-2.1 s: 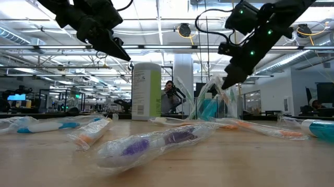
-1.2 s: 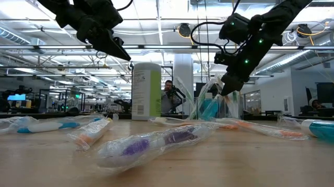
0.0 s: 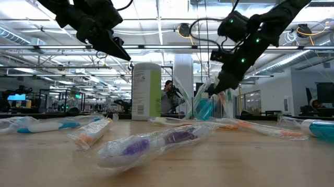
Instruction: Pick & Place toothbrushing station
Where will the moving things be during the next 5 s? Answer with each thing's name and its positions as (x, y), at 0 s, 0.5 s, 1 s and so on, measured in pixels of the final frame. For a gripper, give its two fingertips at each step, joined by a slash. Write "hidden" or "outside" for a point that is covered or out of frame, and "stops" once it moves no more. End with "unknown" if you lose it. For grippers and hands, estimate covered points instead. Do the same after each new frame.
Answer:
clear plastic organizer: (209, 108) (204, 108) (197, 108) stops
wrapped purple toothbrush: (305, 124) (305, 124) (305, 124) (305, 124) (305, 124) (305, 124) (305, 124) (304, 124) (285, 109) (215, 55) (206, 75)
robot's left gripper: (130, 60)/(125, 58) (129, 60)/(124, 58) (129, 60)/(124, 57) (130, 59)/(125, 57) (129, 60)/(124, 57) (121, 63)/(114, 59) (121, 61)/(114, 58) (120, 60)/(113, 57) (120, 60)/(113, 56) (121, 55)/(113, 51) (119, 52)/(111, 47)
robot's right gripper: (217, 92)/(217, 92) (213, 97)/(213, 97) (203, 92)/(203, 92) (197, 93)/(197, 93) (175, 66)/(175, 66) (234, 92)/(234, 92) (300, 103)/(308, 100) (310, 130)/(319, 127) (282, 117)/(282, 117) (204, 27)/(204, 28) (199, 61)/(199, 61)

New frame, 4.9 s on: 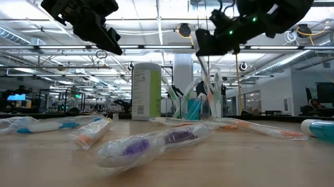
wrapped purple toothbrush: (205, 72) (208, 88) (210, 92) stops
wrapped blue toothbrush: (58, 125) (58, 125) (58, 125) (58, 125) (58, 125) (58, 124) (78, 114) (129, 75) (166, 60) (173, 80) (178, 87)
robot's left gripper: (120, 53)/(112, 48) (117, 50)/(109, 44) (115, 57)/(110, 52) (102, 74)/(104, 70) (86, 109)/(91, 107) (75, 128)/(81, 128) (95, 119)/(96, 119) (161, 46)/(161, 45) (169, 40)/(169, 39) (172, 56)/(172, 56) (181, 72)/(181, 72)
robot's right gripper: (199, 55)/(199, 55) (205, 79)/(206, 79) (209, 84)/(210, 84) (208, 79)/(213, 79) (210, 62)/(215, 63) stops

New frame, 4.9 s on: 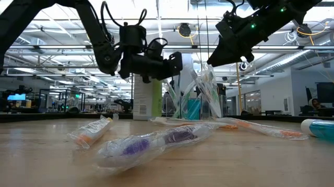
wrapped blue toothbrush: (177, 87) (181, 90) (182, 94) stops
wrapped orange toothbrush: (261, 128) (261, 128) (261, 128) (261, 128) (261, 128) (261, 128) (261, 128) (262, 129) (261, 129) (252, 120) (231, 93)
wrapped orange toothbrush: (194, 124) (194, 124) (194, 124) (194, 124) (194, 124) (194, 124) (194, 124) (194, 124) (196, 123) (201, 123) (204, 123)
blue mouthwash bottle with white cap: (320, 129) (320, 129) (320, 129) (320, 129) (320, 129) (320, 129) (320, 129) (320, 129) (320, 129) (323, 129) (329, 127)
robot's left gripper: (180, 72)/(180, 72) (181, 77)/(183, 76) (172, 71)/(179, 70) (152, 61)/(157, 61) (134, 51)/(137, 50) (114, 37)/(115, 34) (113, 32)/(113, 29) (109, 36)/(109, 34) (106, 39)/(107, 36) stops
robot's right gripper: (209, 62)/(213, 65) (209, 62)/(213, 65) (209, 62)/(213, 65) (209, 62)/(213, 65) (209, 62)/(213, 65) (195, 31)/(197, 39) (169, 37)/(173, 44) (215, 87)/(222, 91) (224, 124)/(231, 127) (227, 114)/(228, 114) (197, 82)/(198, 83)

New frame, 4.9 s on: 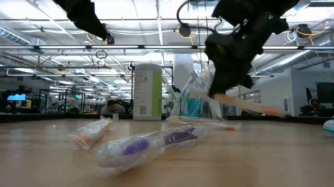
wrapped orange toothbrush: (239, 103) (199, 55) (215, 77) (213, 90) (212, 93) stops
wrapped orange toothbrush: (93, 132) (93, 132) (93, 132) (93, 132) (93, 132) (93, 132) (93, 132) (93, 133) (86, 130) (105, 106) (158, 64)
robot's left gripper: (106, 39)/(107, 36) (106, 39)/(107, 36) (108, 38)/(109, 35) (109, 36)/(110, 34) (108, 36)/(110, 29) (103, 45)/(104, 34) (83, 100)/(95, 95) (90, 136)/(103, 131) (108, 132)/(111, 131) (138, 98)/(138, 98) (172, 35)/(172, 35)
robot's right gripper: (211, 93)/(212, 94) (188, 37)/(188, 38) (212, 62)/(212, 62) (209, 80)/(210, 80) (205, 83)/(208, 84) stops

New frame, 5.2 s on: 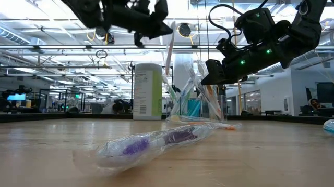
wrapped orange toothbrush: (170, 49) (176, 87) (178, 91) (178, 91) (180, 92) (182, 93) stops
wrapped orange toothbrush: (204, 123) (204, 123) (204, 123) (204, 123) (204, 123) (204, 123) (204, 123) (204, 123) (204, 122) (205, 123) (211, 124)
robot's left gripper: (173, 32)/(173, 32) (180, 71)/(180, 70) (180, 79)/(181, 79) (177, 79)/(178, 79) (166, 59)/(172, 57) (134, 48)/(137, 46) (109, 31)/(111, 28) (106, 31)/(108, 28) (106, 31)/(108, 28) (102, 36)/(104, 33) (102, 35)/(104, 33)
robot's right gripper: (203, 83)/(208, 83) (205, 85)/(209, 85) (205, 87)/(210, 87) (206, 88)/(210, 88) (206, 89)/(210, 88) (202, 80)/(206, 81) (205, 54)/(208, 56) (176, 73)/(181, 75) (184, 122)/(189, 122) (184, 104)/(188, 104) (201, 126)/(206, 125)

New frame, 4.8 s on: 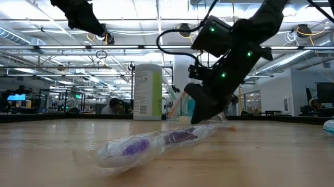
wrapped orange toothbrush: (207, 124) (218, 124) (220, 75) (210, 73) (212, 85) (215, 90) stops
robot's left gripper: (102, 36)/(104, 33) (103, 35)/(104, 32) (103, 35)/(104, 32) (103, 35)/(104, 32) (102, 35)/(104, 33) (103, 35)/(104, 32) (102, 35)/(104, 32) (90, 45)/(92, 41) (62, 68)/(66, 64) (2, 96)/(10, 92) outside
robot's right gripper: (195, 122)/(200, 121) (204, 123)/(204, 123) (210, 48)/(210, 48) (206, 61)/(206, 61) (209, 77)/(209, 77) (223, 82)/(223, 82) (225, 84)/(226, 84) (219, 62)/(225, 63) (222, 57)/(228, 57) (223, 52)/(229, 52) (214, 49)/(220, 50)

